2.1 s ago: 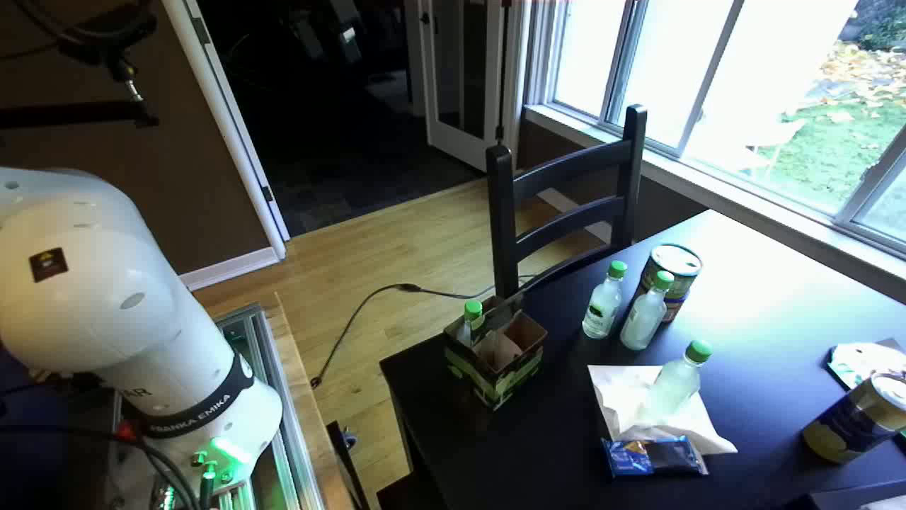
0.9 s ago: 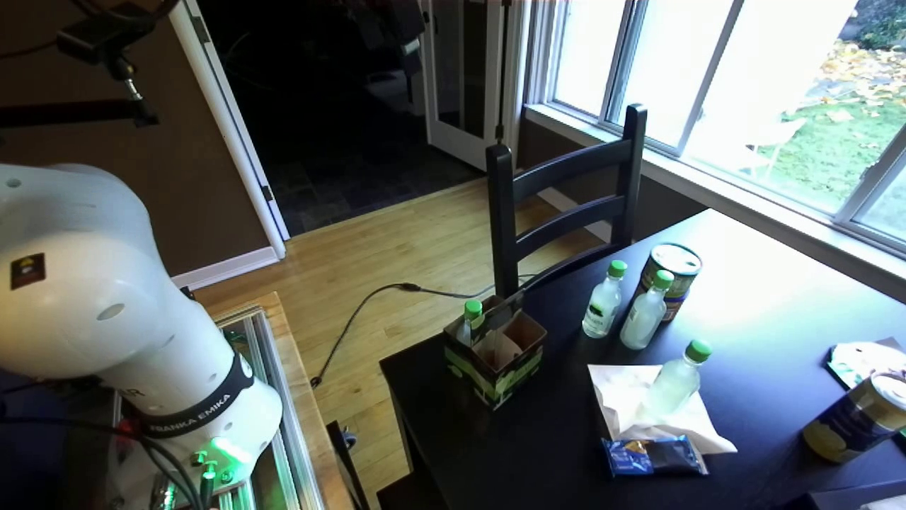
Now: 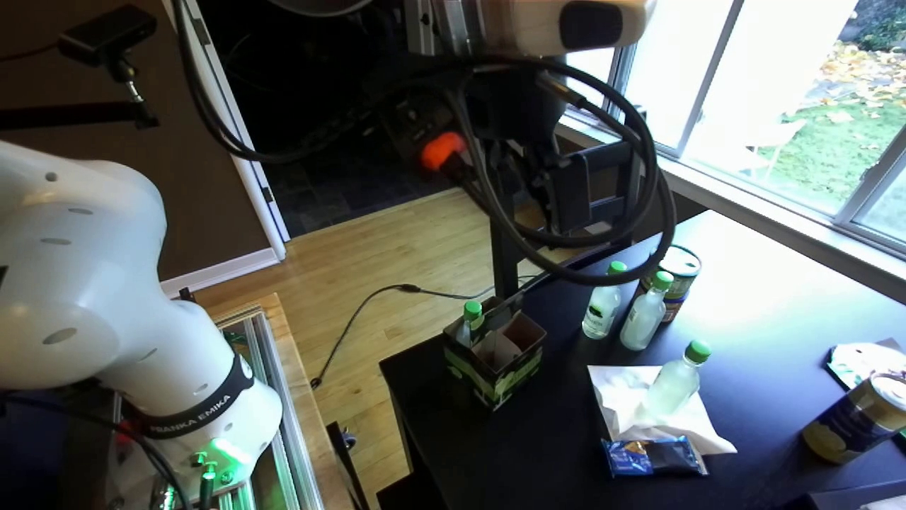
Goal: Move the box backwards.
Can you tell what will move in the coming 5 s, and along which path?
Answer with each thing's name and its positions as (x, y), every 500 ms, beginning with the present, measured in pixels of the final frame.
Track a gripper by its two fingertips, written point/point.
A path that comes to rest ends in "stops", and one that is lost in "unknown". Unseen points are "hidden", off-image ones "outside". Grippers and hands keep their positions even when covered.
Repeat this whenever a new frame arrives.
green cardboard bottle carrier box: (494, 353) (494, 353) (494, 353) (494, 353) (494, 353) (496, 354) (501, 358) (505, 359) (499, 350) (506, 319) (535, 279)
gripper: (560, 244)/(517, 196) (557, 242)/(514, 196) (541, 294)/(504, 252) (544, 331)/(507, 289) (526, 353)/(486, 312) (539, 344)/(494, 309) (540, 343)/(507, 321) (520, 329)/(513, 324) (512, 318)/(511, 316) (520, 264)/(518, 263) (525, 262)/(524, 260)

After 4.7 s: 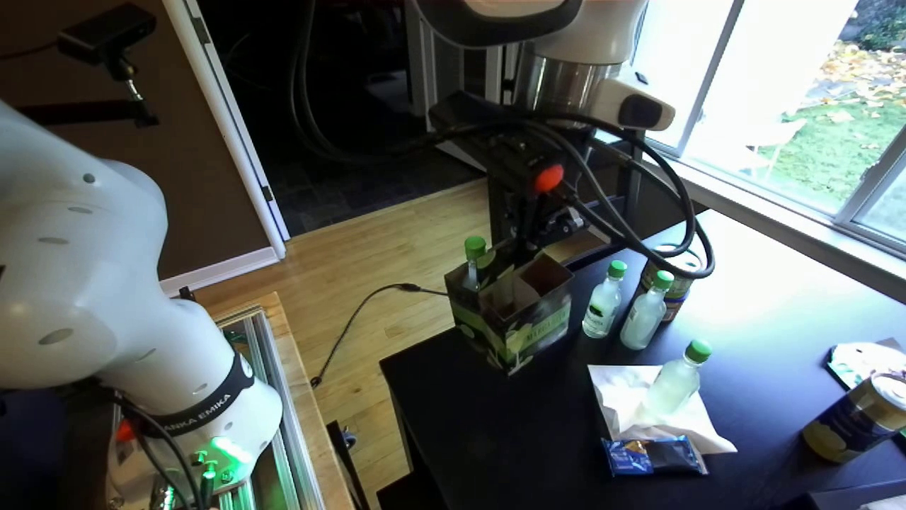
green cardboard bottle carrier box: (510, 306) (548, 266) (594, 224) (703, 185) (814, 214) (835, 234) (814, 256) (799, 282) (784, 307) (781, 309) (777, 311)
gripper: (525, 260)/(523, 259) (538, 253)/(536, 252) (608, 173)/(607, 172) (723, 124)/(721, 123) (845, 161)/(843, 160) (876, 181)/(874, 179) (847, 212)/(845, 210) (820, 257)/(819, 256) (814, 278)/(813, 277) (804, 288)/(804, 286) (807, 292)/(807, 290)

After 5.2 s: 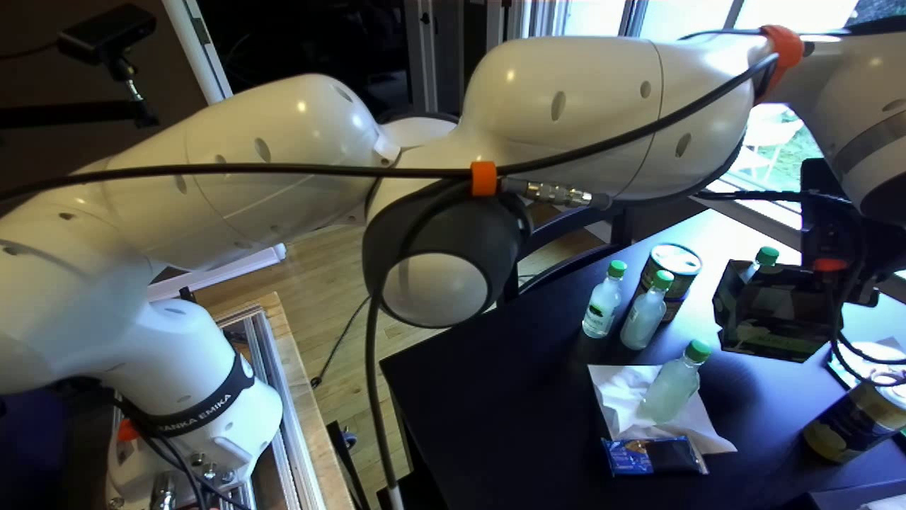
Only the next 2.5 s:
green cardboard bottle carrier box: (776, 312) (758, 316) (747, 322) (751, 331) stops
gripper: (808, 291)/(808, 289) (789, 298)/(789, 297) (779, 305)/(779, 304) (783, 318)/(787, 301) (794, 343)/(791, 301) (799, 312)/(770, 272)

